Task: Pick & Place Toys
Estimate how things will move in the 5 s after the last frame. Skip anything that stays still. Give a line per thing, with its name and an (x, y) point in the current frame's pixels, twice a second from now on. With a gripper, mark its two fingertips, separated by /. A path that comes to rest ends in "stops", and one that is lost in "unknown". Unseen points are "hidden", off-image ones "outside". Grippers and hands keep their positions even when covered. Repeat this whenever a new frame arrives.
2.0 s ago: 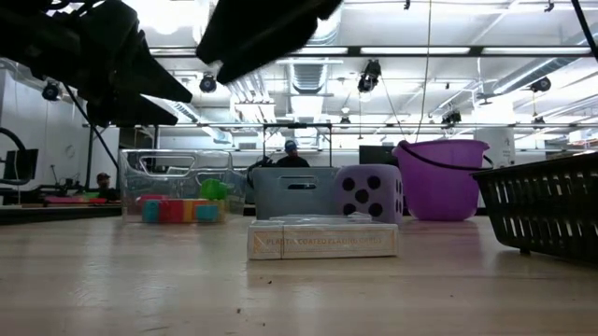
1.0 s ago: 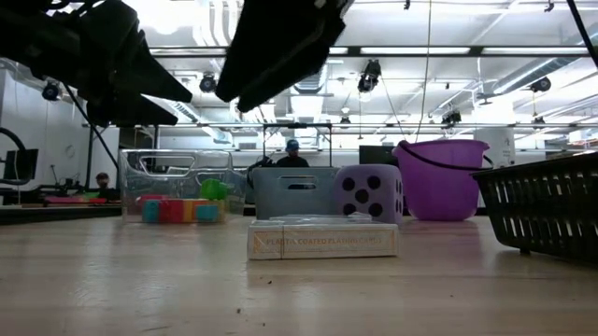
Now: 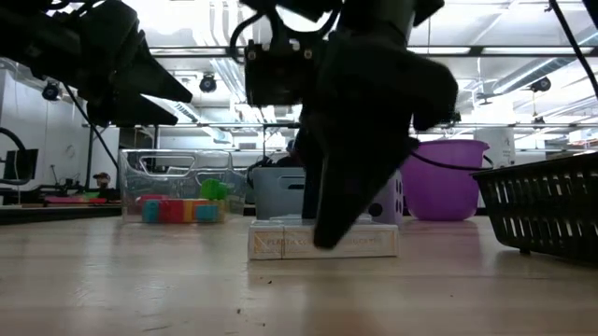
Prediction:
white and orange card box: (322, 239) (322, 239) (304, 131) (305, 27) (304, 68) (294, 131) (291, 181) hidden hidden hidden hidden
robot's right gripper: (320, 244)/(309, 233) (333, 296)/(318, 273) (328, 173)/(303, 176) outside (297, 64)/(301, 81) (288, 136)/(300, 142) (279, 149)/(293, 153) (280, 121)/(286, 131) (324, 135)/(318, 152) (322, 211)/(318, 210) (329, 271)/(324, 254)

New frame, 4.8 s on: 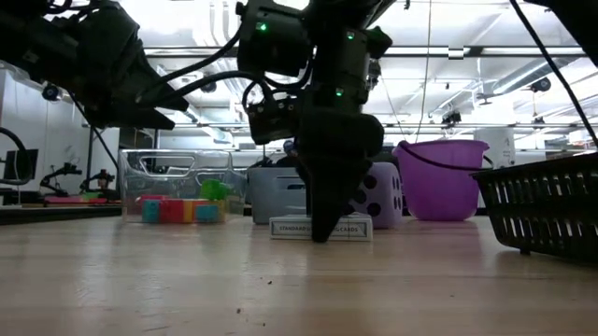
white and black card box: (320, 228) (320, 206) (291, 98) (244, 40) (267, 49) hidden hidden hidden hidden hidden hidden
robot's right gripper: (325, 268)/(321, 252) (326, 239)/(321, 228) (278, 104)/(270, 115) outside/(181, 17) (257, 21)/(261, 41) (290, 125)/(297, 131) (283, 169)/(291, 173) (285, 138)/(289, 146) (361, 134)/(351, 143) (361, 186)/(363, 171) (378, 192)/(379, 182)

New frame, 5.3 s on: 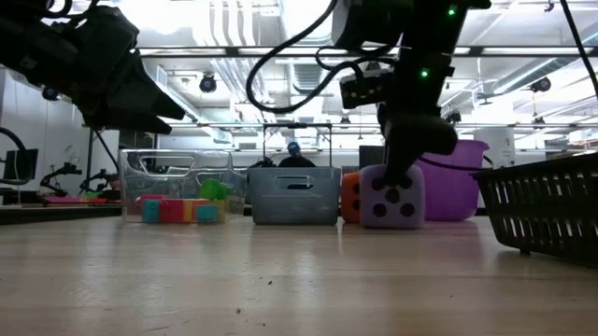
purple foam die: (392, 197) (399, 155) (482, 78) (544, 87) (564, 131) (566, 161) stops
robot's right gripper: (395, 187)/(394, 182) (398, 123)/(398, 123) (458, 40)/(458, 41) (572, 19)/(572, 20) outside (590, 95)/(562, 108) (575, 87)/(518, 112) (423, 106)/(413, 98) (370, 158)/(369, 147) (367, 187)/(367, 175) (369, 186)/(369, 183)

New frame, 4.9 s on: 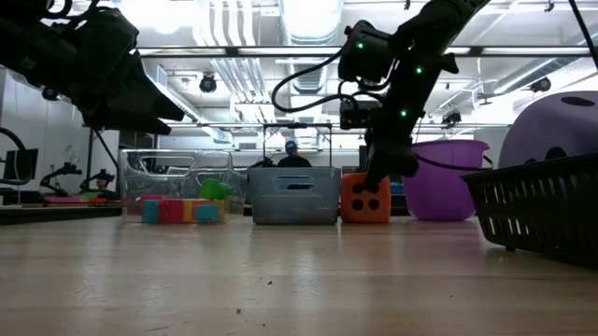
purple foam die: (568, 161) (568, 161) (568, 161) (568, 161) (568, 161) (567, 152) (547, 162) (529, 174) (524, 177) stops
orange foam die: (365, 198) (373, 180) (390, 131) (460, 87) (544, 44) hidden (592, 69) (589, 70) (574, 86) (570, 91) (570, 91)
robot's right gripper: (368, 188)/(368, 184) (375, 158)/(375, 158) (389, 103)/(389, 103) (482, 34)/(482, 34) outside outside outside outside (579, 26)/(572, 30) outside/(482, 20) outside

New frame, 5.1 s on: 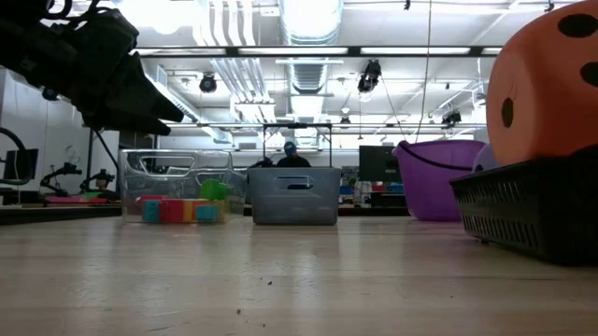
robot's left gripper: (170, 131)/(181, 117) (173, 128)/(185, 110) (165, 80)/(131, 36) (138, 92)/(103, 53) (137, 82)/(105, 45) (141, 87)/(117, 53) (139, 113)/(129, 89) (138, 114)/(131, 91) stops
robot's right gripper: outside outside outside outside outside outside (503, 66)/(471, 82) (495, 94)/(466, 107) (504, 61)/(471, 79) stops

